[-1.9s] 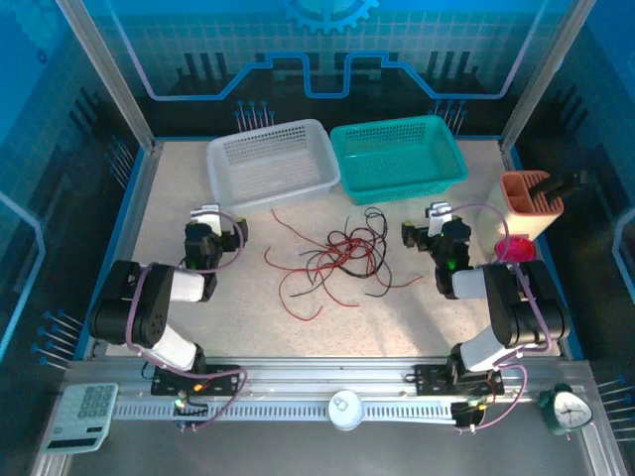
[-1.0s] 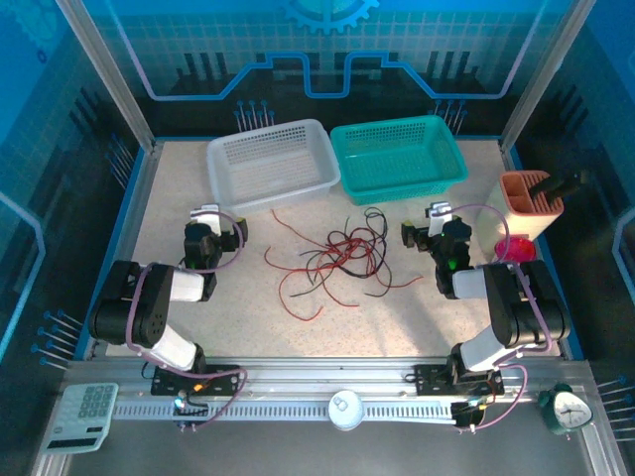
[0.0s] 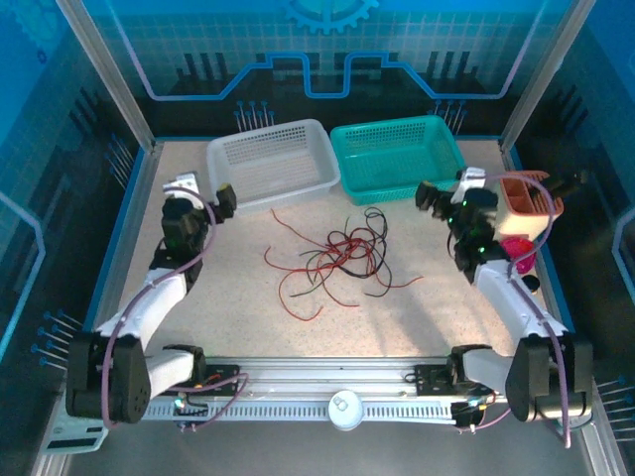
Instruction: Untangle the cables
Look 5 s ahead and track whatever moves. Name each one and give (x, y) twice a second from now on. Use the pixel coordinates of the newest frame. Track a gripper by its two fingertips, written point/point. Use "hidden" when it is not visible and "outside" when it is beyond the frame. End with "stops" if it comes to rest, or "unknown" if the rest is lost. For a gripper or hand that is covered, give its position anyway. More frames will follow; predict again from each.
red cable: (329, 241) (329, 241) (329, 241) (329, 241) (330, 242) (332, 243) (336, 241) (344, 214) (348, 207) (343, 205) (334, 206)
black cable: (357, 242) (357, 242) (357, 242) (357, 242) (359, 240) (360, 237) (364, 228) (371, 206) (366, 198) (353, 196) (344, 199)
robot's left gripper: (188, 193)/(224, 187) (211, 204)/(242, 193) (253, 237)/(283, 229) (261, 235)/(291, 228) (261, 235)/(292, 227) (267, 232)/(297, 225) (279, 226)/(309, 221) (292, 211)/(319, 208) (279, 194)/(301, 190) (278, 188)/(305, 185) (293, 173)/(319, 180)
robot's right gripper: (426, 185)/(461, 190) (383, 201)/(410, 203) (340, 226)/(363, 223) (339, 221)/(357, 219) (349, 221)/(349, 221) (353, 203)/(354, 203) (357, 191)/(358, 191) (364, 143)/(365, 143) (362, 134)/(363, 134) (348, 131)/(349, 131) (338, 136)/(339, 135)

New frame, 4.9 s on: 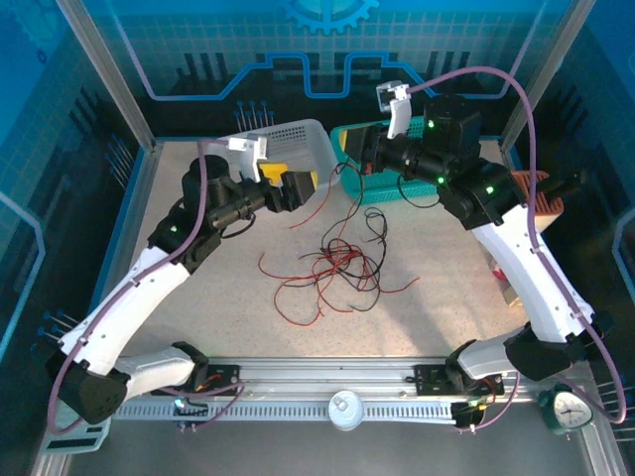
red cable: (334, 206) (332, 206) (331, 206) (334, 208) (345, 206) (341, 205) (324, 204) (319, 185) (312, 172) (295, 170) (286, 170)
black cable: (345, 199) (340, 199) (336, 199) (339, 200) (351, 199) (347, 199) (338, 189) (358, 175) (365, 173) (352, 177) (344, 182)
robot's left gripper: (288, 168)/(315, 174) (310, 186)/(333, 195) (318, 188)/(335, 195) (324, 191)/(332, 193) (321, 186)/(336, 191) (325, 189)/(339, 194) (327, 187)/(327, 187) (303, 171)/(303, 171) (276, 160)/(276, 160) (245, 145)/(246, 145) (236, 141)/(236, 141)
robot's right gripper: (341, 135)/(342, 135) (335, 137)/(336, 136) (334, 136)/(335, 135) (337, 141)/(338, 141) (354, 135)/(355, 135) (346, 136)/(347, 136) (362, 140)/(363, 140) (394, 148)/(394, 148) (422, 159)/(422, 160) (438, 160)/(439, 160) (461, 168)/(462, 169)

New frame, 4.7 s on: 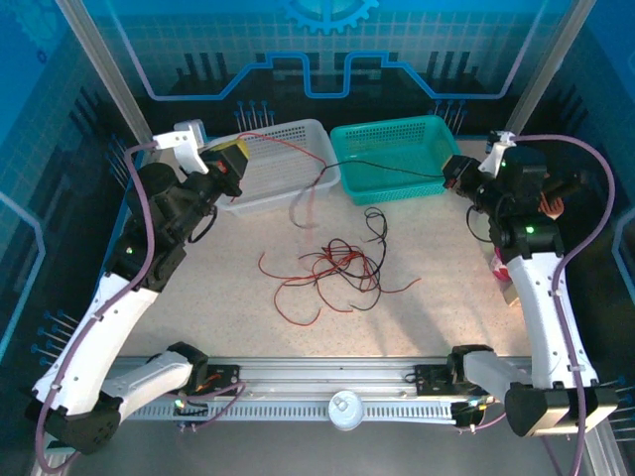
red cable: (289, 170) (284, 171) (280, 172) (276, 174) (288, 177) (272, 156) (204, 150) (234, 137) (243, 121) (259, 107) (271, 115)
black cable: (347, 178) (341, 184) (335, 189) (328, 194) (343, 196) (389, 185) (412, 210) (378, 194) (388, 198) (394, 205) (396, 209)
robot's left gripper: (240, 142)/(241, 142) (236, 142)/(236, 142) (259, 147)/(260, 147) (266, 142)/(266, 142) (258, 132)/(258, 132) (219, 124)/(219, 124) (180, 113)/(180, 113) (186, 94)/(186, 94) (214, 79)/(215, 79) (220, 43)/(220, 43) (254, 77)/(255, 77)
robot's right gripper: (449, 161)/(449, 161) (460, 176)/(461, 176) (415, 173)/(415, 173) (401, 170)/(402, 170) (415, 177)/(416, 177) (474, 183)/(474, 183) (476, 184)/(476, 184) (424, 140)/(425, 140) (433, 140)/(433, 140) (438, 149)/(439, 149) (444, 154)/(444, 154)

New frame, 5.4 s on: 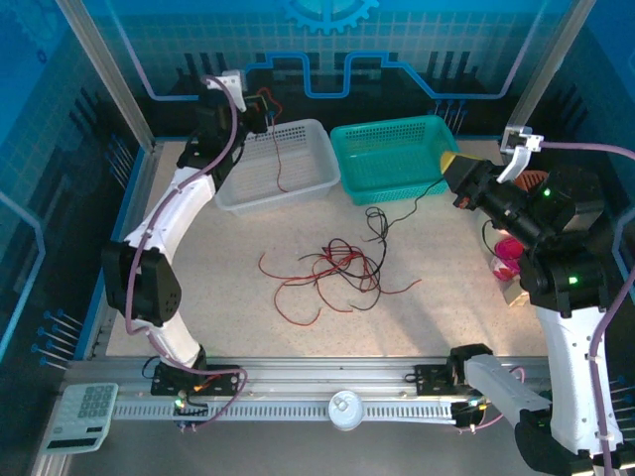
red cable: (272, 132) (278, 152) (280, 167) (294, 169) stops
black cable: (404, 210) (406, 210) (410, 206) (402, 203) (384, 169) (390, 126) (399, 122) (399, 147) (392, 164) stops
robot's left gripper: (258, 99)/(259, 99) (262, 146)/(263, 146) (242, 173)/(243, 172) (232, 166)/(250, 162) (230, 138)/(261, 129) (228, 163)/(255, 149) (226, 155)/(250, 142) (234, 158)/(257, 145) (237, 160)/(261, 148) (239, 162)/(263, 150) (240, 177)/(263, 163)
robot's right gripper: (445, 154)/(446, 154) (443, 153)/(444, 153) (444, 153)/(444, 153) (438, 149)/(439, 150) (415, 108)/(416, 108) (399, 52)/(400, 52) (403, 35)/(404, 35) (389, 135)/(390, 135) (387, 133)/(388, 133) (381, 155)/(391, 160) (378, 141)/(400, 150)

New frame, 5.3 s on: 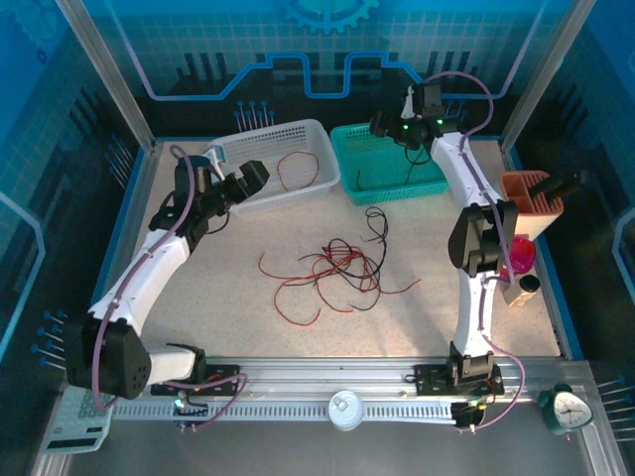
white plastic basket: (273, 166) (273, 166) (273, 166) (268, 160) (264, 156) stops
robot's left gripper: (240, 187)/(264, 171) (240, 206)/(264, 186) (242, 213)/(266, 194) (215, 194)/(235, 170) (210, 190)/(228, 166) (242, 211)/(263, 195) (249, 221)/(271, 204) (251, 220)/(273, 203) (253, 220)/(275, 203) (256, 221)/(277, 204) (259, 219)/(280, 203)
robot's right gripper: (373, 128)/(395, 137) (323, 163)/(347, 165) (324, 180)/(348, 183) (333, 186)/(359, 186) (348, 208)/(373, 208) (387, 207)/(401, 209) (385, 220)/(395, 222) (384, 219)/(392, 220) (383, 217)/(391, 218) (378, 197)/(386, 198) (377, 207)/(385, 207)

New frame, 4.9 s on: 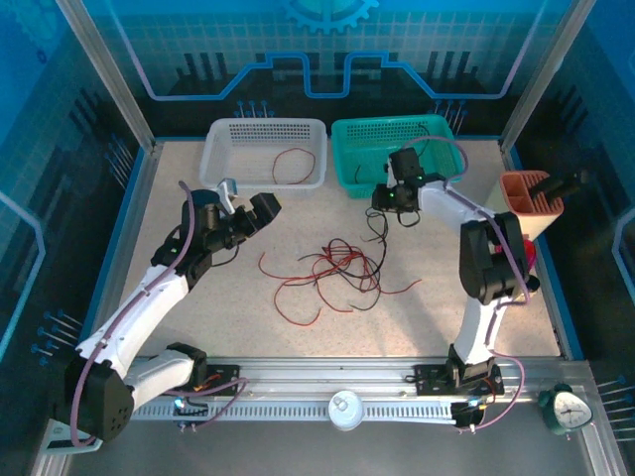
black cable: (373, 237) (373, 237) (373, 237) (373, 237) (374, 236) (377, 221) (382, 196) (387, 172) (389, 160) (375, 140) (359, 131)
robot's left gripper: (258, 220)/(279, 203) (262, 219)/(283, 203) (263, 220)/(283, 203) (263, 220)/(284, 203) (264, 220)/(285, 204) (264, 219)/(285, 203) (267, 204)/(287, 188) (268, 203)/(288, 187) (270, 204)/(289, 188) (297, 203)/(304, 179) (300, 213)/(318, 209)
robot's right gripper: (376, 203)/(384, 204) (382, 218)/(393, 218) (384, 226)/(393, 226) (383, 223)/(390, 223) (384, 224)/(387, 225) (389, 211)/(389, 211) (398, 176)/(399, 176) (401, 145)/(402, 145) (408, 131)/(409, 131) (398, 109)/(398, 109) (378, 91)/(379, 91)

